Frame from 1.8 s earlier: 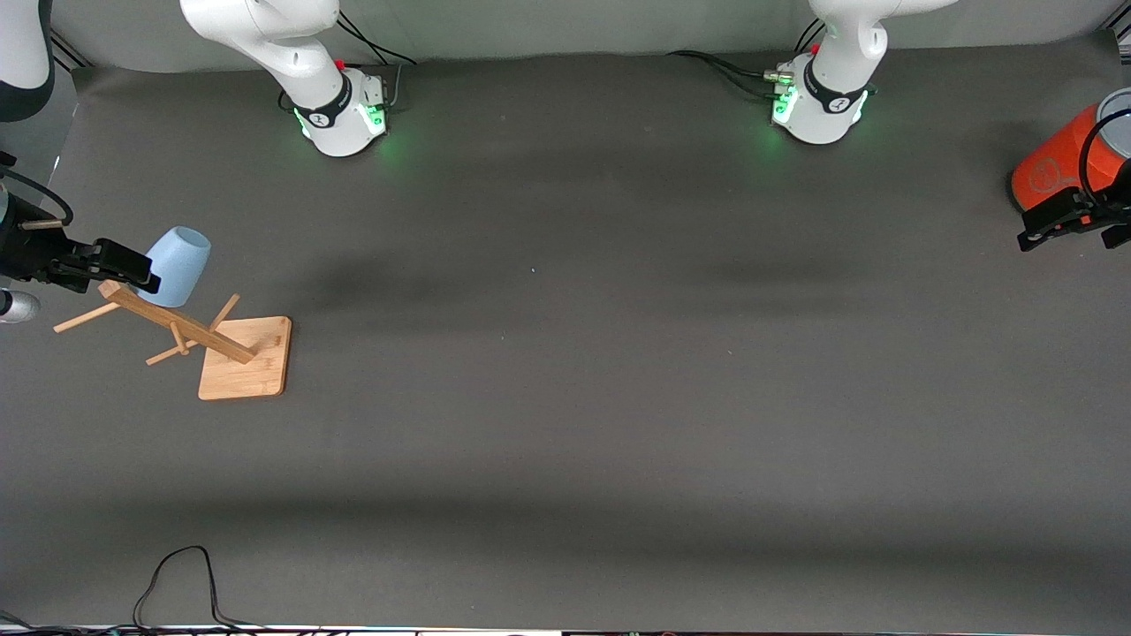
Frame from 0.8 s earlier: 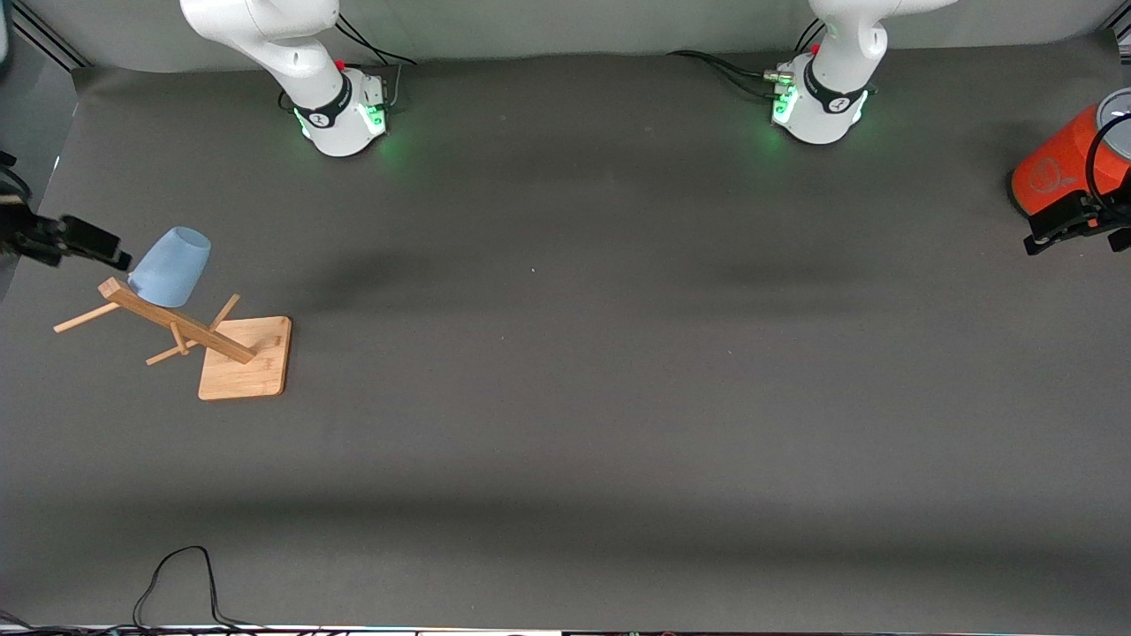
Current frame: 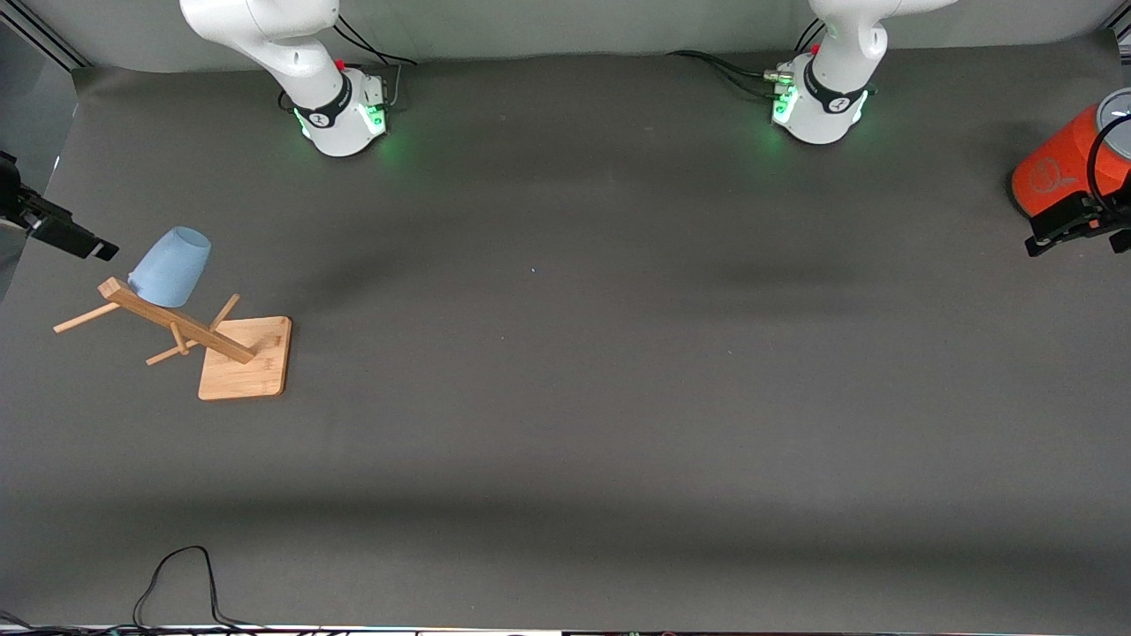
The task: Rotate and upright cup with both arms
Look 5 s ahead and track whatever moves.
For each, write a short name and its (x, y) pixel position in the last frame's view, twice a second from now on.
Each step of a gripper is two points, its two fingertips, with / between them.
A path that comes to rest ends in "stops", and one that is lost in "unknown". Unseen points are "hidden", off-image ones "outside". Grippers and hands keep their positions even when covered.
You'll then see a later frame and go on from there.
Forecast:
light blue cup: (171, 267) (171, 267) (172, 268) (173, 269) (175, 267) (186, 242) (265, 200) (399, 192) (493, 222) (566, 262) (604, 287)
robot's left gripper: (1033, 250)/(1112, 246) (1032, 252)/(1111, 248) (1029, 255)/(1107, 252) (1027, 255)/(1106, 252) (1027, 256)/(1105, 252) (1027, 256)/(1106, 252) (1028, 256)/(1106, 253) (1026, 259)/(1104, 255) (1027, 265)/(1104, 261) (1033, 274)/(1108, 269) (1030, 275)/(1105, 270)
robot's right gripper: (69, 221)/(112, 253) (107, 240)/(139, 277) (151, 256)/(180, 291) (161, 260)/(189, 295) (165, 264)/(188, 293) (172, 239)/(194, 270) (248, 192)/(268, 228) (390, 167)/(404, 208) (522, 219)/(526, 261) (585, 253)/(583, 290) (594, 274)/(591, 309)

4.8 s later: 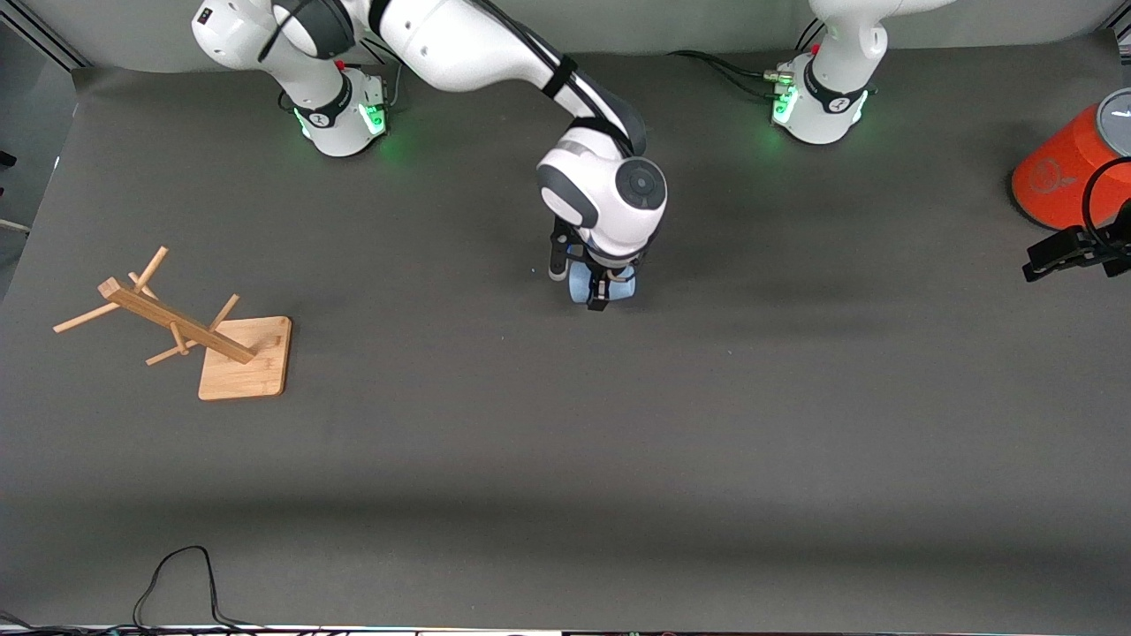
light blue cup: (603, 283) (605, 291) (606, 295) (605, 300) stops
robot's left gripper: (1030, 275)/(1106, 270) (1030, 275)/(1105, 270) (1031, 275)/(1106, 270) (1030, 275)/(1105, 271) (976, 300)/(1047, 290) (859, 341)/(925, 324) (759, 366)/(820, 344) (627, 338)/(682, 327) (563, 298)/(607, 289) (567, 307)/(605, 299) (604, 302)/(614, 299)
robot's right gripper: (593, 266)/(590, 302) (597, 275)/(594, 310) (595, 275)/(592, 316) (597, 271)/(594, 313) (567, 238)/(569, 287) (457, 219)/(474, 276) (277, 206)/(316, 257) (136, 222)/(193, 252) (85, 262)/(150, 271) (78, 275)/(145, 278) (73, 278)/(141, 279)

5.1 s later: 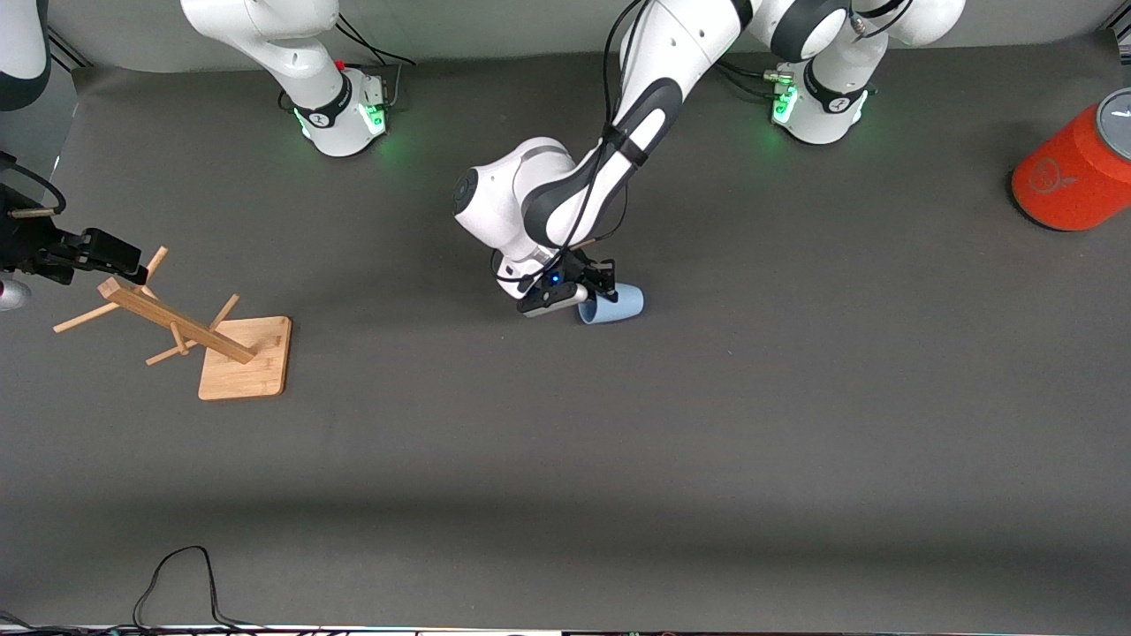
light blue cup: (611, 304) (628, 306) (645, 309) (662, 311) (650, 309) (620, 288) stops
robot's left gripper: (607, 301)/(616, 299) (615, 306)/(619, 305) (641, 321)/(646, 319) (676, 307)/(681, 306) (659, 302)/(662, 300) (632, 282)/(636, 281) (632, 283)/(636, 281) (625, 284)/(631, 281) (607, 292)/(642, 275) (605, 294)/(645, 274) (628, 292)/(676, 277)

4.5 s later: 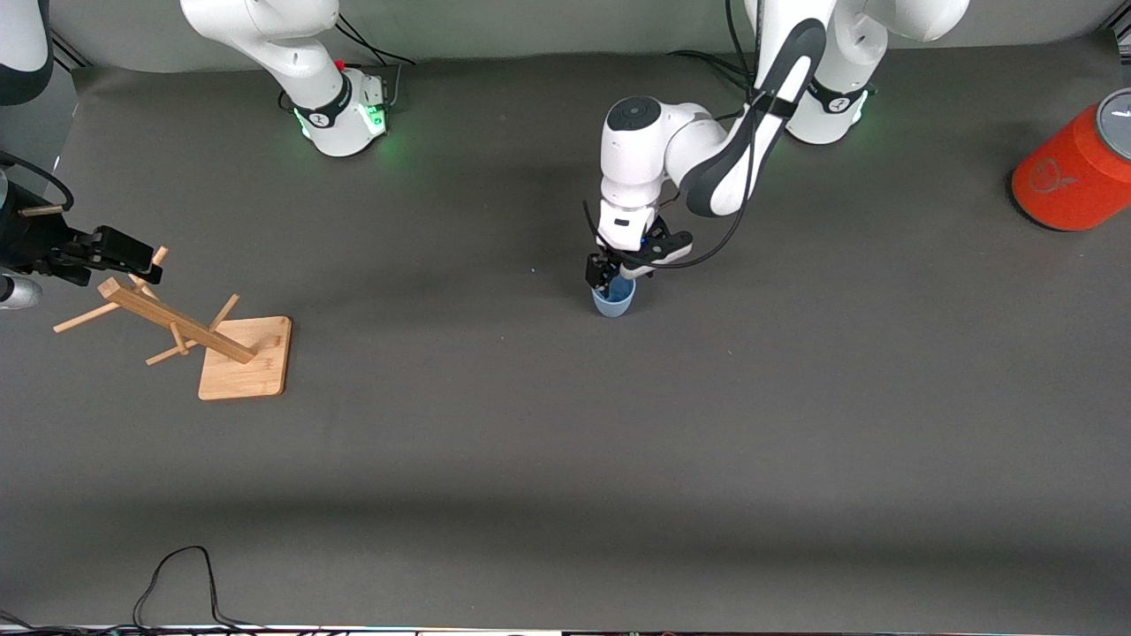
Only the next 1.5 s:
robot's left gripper: (605, 294)/(646, 275) (631, 289)/(680, 275) (750, 280)/(812, 267) (934, 252)/(1009, 246)

